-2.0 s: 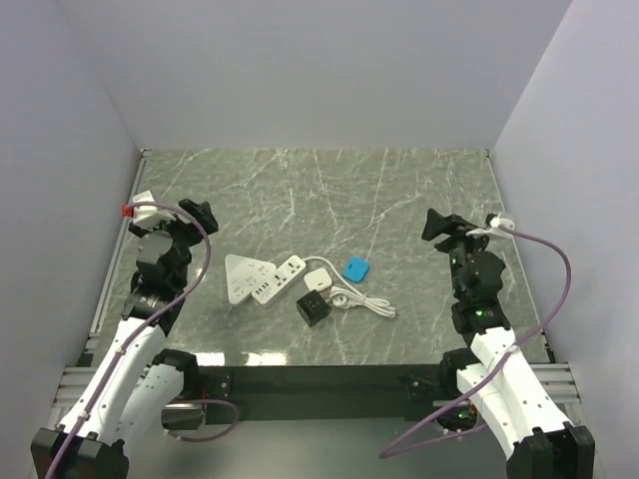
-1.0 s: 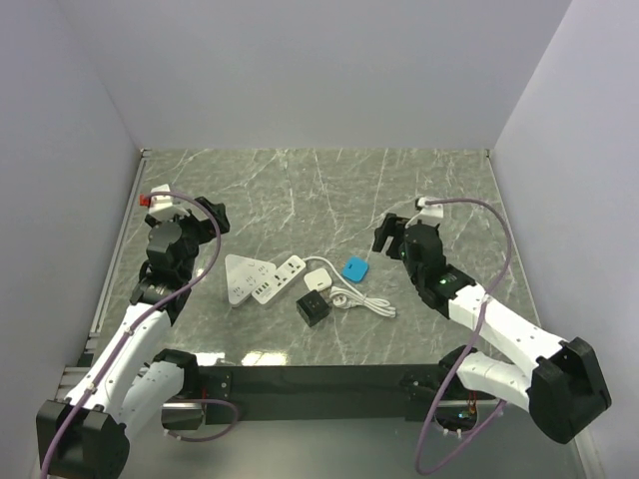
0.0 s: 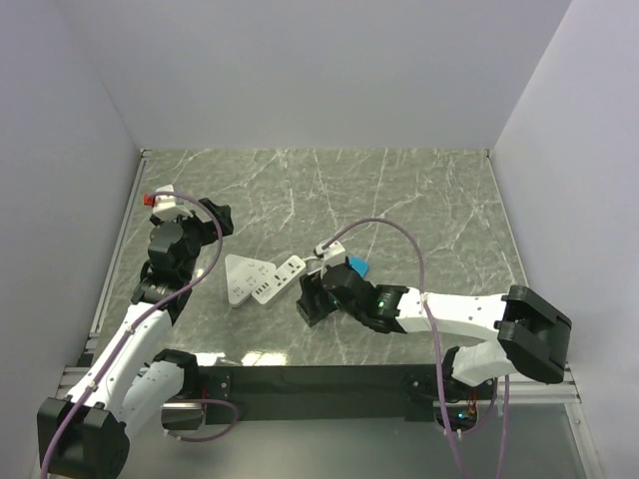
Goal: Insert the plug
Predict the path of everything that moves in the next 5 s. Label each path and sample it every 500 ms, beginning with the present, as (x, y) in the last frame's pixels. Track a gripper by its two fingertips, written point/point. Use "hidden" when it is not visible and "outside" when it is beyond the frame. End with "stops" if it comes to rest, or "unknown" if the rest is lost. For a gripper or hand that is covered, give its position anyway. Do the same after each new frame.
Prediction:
black cube adapter: (313, 308) (313, 308) (312, 308) (319, 265) (312, 289) (315, 296) (318, 288) (321, 282) (324, 278) (327, 279) (334, 279)
robot's left gripper: (195, 216)/(227, 207) (198, 217)/(229, 208) (202, 215)/(233, 208) (246, 215)/(269, 234) (291, 251)/(292, 286) (311, 266)/(307, 298) (316, 263)/(315, 293) (314, 256)/(319, 282) (319, 262)/(319, 290) (325, 269)/(326, 283) (333, 267)/(333, 283)
robot's right gripper: (302, 298)/(328, 285) (303, 315)/(328, 298) (304, 312)/(323, 298) (318, 270)/(333, 260) (317, 294)/(320, 280) (322, 306)/(320, 290) (323, 292)/(320, 277) (326, 287)/(324, 272) (329, 281)/(327, 266) (331, 281)/(329, 266) (337, 277)/(344, 254)

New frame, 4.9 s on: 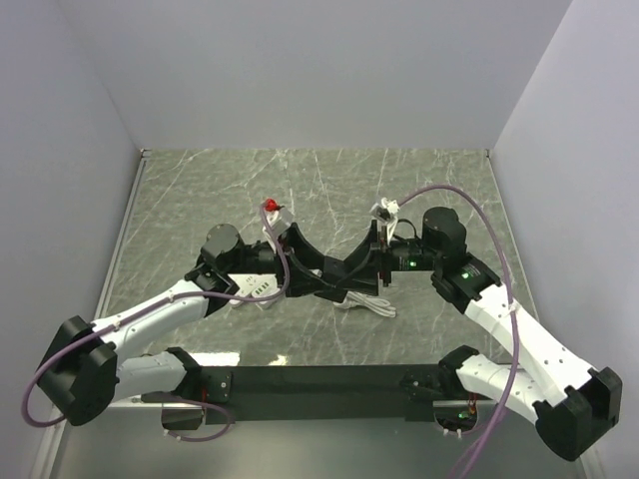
black cube adapter: (333, 279) (337, 279) (335, 278) (334, 278) (333, 279) (330, 279) (330, 280) (331, 280) (336, 269) (346, 247) (328, 242)
robot's left gripper: (332, 267)/(332, 284) (331, 271)/(333, 283) (329, 268)/(334, 276) (327, 269)/(332, 276) (325, 270)/(331, 278) (325, 270)/(329, 279) (325, 272)/(329, 282) (326, 272)/(330, 282) (321, 258)/(331, 274) (264, 232)/(287, 236) (222, 254)/(249, 243)
robot's right gripper: (337, 282)/(340, 264) (341, 266)/(357, 241) (318, 296)/(337, 263) (324, 286)/(348, 255) (320, 295)/(342, 263) (320, 297)/(341, 266) (322, 295)/(338, 268) (321, 295)/(337, 268) (328, 284)/(346, 261) (342, 255)/(362, 241) (322, 251)/(337, 238)

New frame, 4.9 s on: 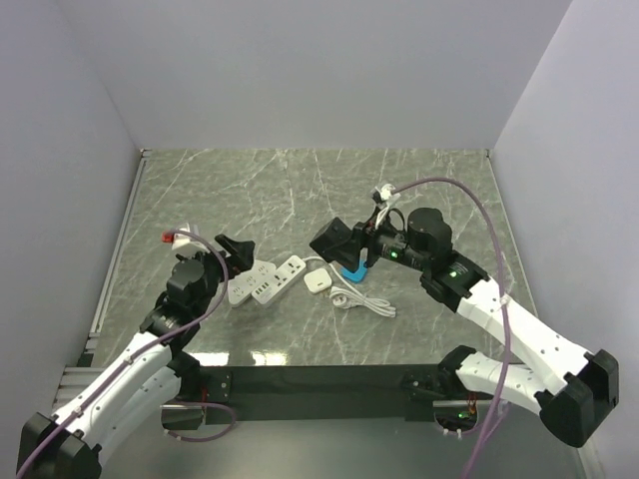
black cube adapter: (332, 241) (305, 253) (288, 253) (291, 250) (294, 254) (289, 254) (286, 250) (287, 246) (289, 243) (292, 244) (295, 243)
white triangular socket block: (246, 275) (246, 275) (246, 275) (256, 273) (261, 270) (263, 267) (264, 264) (266, 262) (269, 260) stops
robot's left gripper: (224, 252)/(251, 242) (220, 268)/(247, 255) (222, 274)/(247, 260) (232, 276)/(255, 263) (243, 274)/(267, 264) (245, 274)/(266, 266) (249, 271)/(267, 264) (251, 268)/(267, 262) (252, 266)/(269, 260) stops
robot's right gripper: (326, 251)/(341, 237) (296, 266)/(312, 252) (279, 263)/(295, 248) (285, 258)/(301, 244) (290, 260)/(306, 244) (286, 267)/(301, 251) (281, 263)/(296, 247) (281, 256)/(297, 241) (284, 253)/(301, 239) (285, 253)/(302, 239) (292, 251)/(309, 238)

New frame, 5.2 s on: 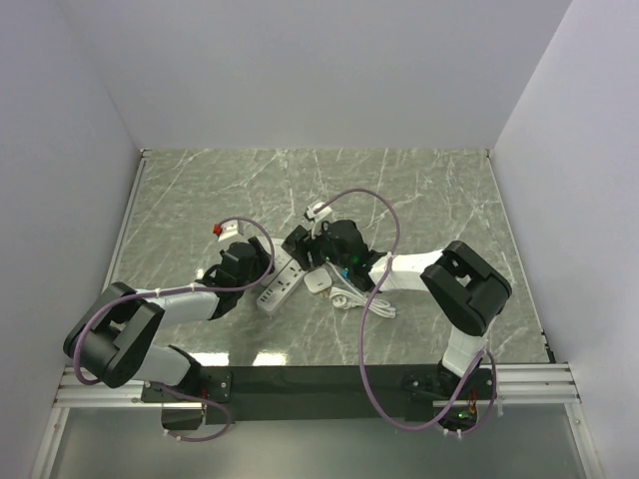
robot's left gripper: (254, 263)/(270, 257) (254, 263)/(270, 258) (254, 263)/(270, 258) (255, 264)/(270, 258) (255, 261)/(269, 256) (241, 263)/(266, 254) (230, 247)/(253, 236) (248, 247)/(268, 238) (257, 243)/(268, 237) stops

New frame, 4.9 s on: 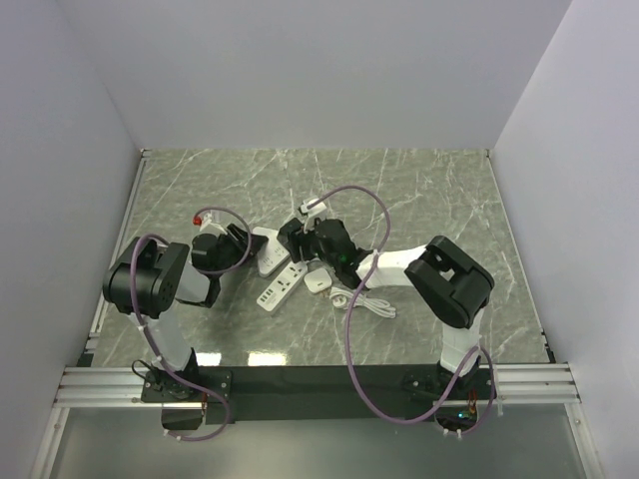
black cube adapter: (292, 236) (290, 235) (288, 234) (285, 234) (282, 233) (284, 238) (292, 244) (300, 249) (295, 248) (290, 249) (290, 249)
robot's left gripper: (259, 244)/(267, 239) (258, 244)/(265, 239) (257, 243)/(265, 238) (255, 240)/(263, 236) (252, 238)/(260, 233) (251, 237)/(259, 233) (267, 247)/(275, 243) (266, 248)/(275, 244) (259, 251)/(268, 246) (250, 257)/(269, 246) (241, 254)/(263, 246)
robot's right gripper: (286, 246)/(304, 236) (283, 246)/(302, 236) (282, 247)/(301, 238) (279, 251)/(299, 243) (274, 250)/(294, 242) (274, 250)/(293, 242) (285, 274)/(311, 262) (304, 287)/(332, 273) (311, 292)/(337, 277) (311, 289)/(331, 277) (317, 278)/(339, 266)

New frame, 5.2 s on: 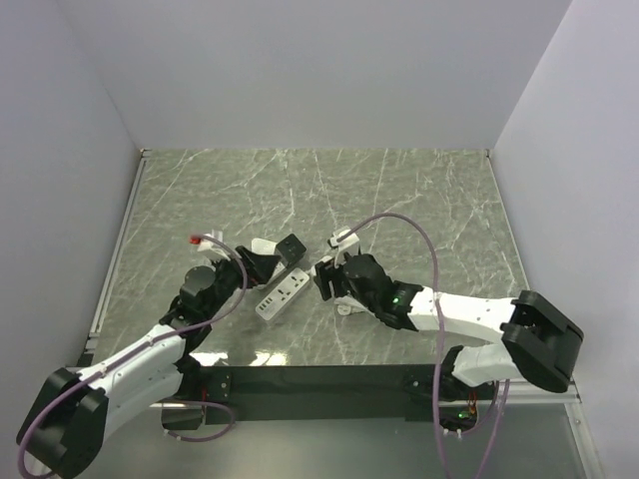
white square plug: (323, 270) (318, 273) (316, 277) (316, 278) (309, 267) (300, 255) (298, 255) (301, 258) (304, 258) stops
robot's left gripper: (258, 259)/(278, 256) (291, 274)/(308, 277) (305, 271)/(318, 274) (315, 275)/(319, 276) (315, 270)/(317, 271) (299, 251)/(301, 252) (294, 249)/(295, 251) (301, 253)/(302, 256) (305, 252)/(305, 255) (305, 246)/(306, 250) (309, 255)/(311, 258)
robot's right gripper: (315, 278)/(336, 265) (307, 283)/(327, 268) (303, 289)/(323, 272) (305, 289)/(325, 273) (305, 286)/(328, 267) (313, 267)/(333, 248) (312, 276)/(318, 253) (305, 280)/(308, 261) (305, 264)/(305, 263) (304, 260)/(305, 256) (313, 273)/(328, 247)

